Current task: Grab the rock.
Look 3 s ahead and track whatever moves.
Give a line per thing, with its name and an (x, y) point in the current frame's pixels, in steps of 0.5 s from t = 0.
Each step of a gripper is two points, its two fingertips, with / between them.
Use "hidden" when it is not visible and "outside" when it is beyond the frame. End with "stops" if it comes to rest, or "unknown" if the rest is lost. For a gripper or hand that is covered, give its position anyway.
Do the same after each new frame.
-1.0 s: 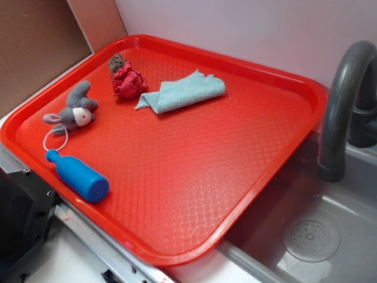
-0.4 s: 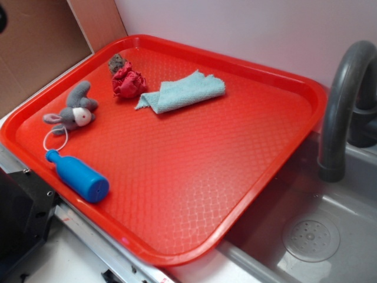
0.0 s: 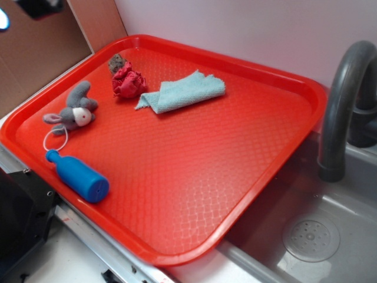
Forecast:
brown-gray rock: (117, 65) (117, 65) (117, 65) (118, 65) (120, 64) (106, 40) (83, 1)
robot's right gripper: (6, 27)/(48, 12) (58, 35)/(98, 17) (84, 49)/(120, 34) (99, 69)/(133, 57) (107, 73)/(136, 62) (102, 66)/(128, 57) (87, 5)/outside

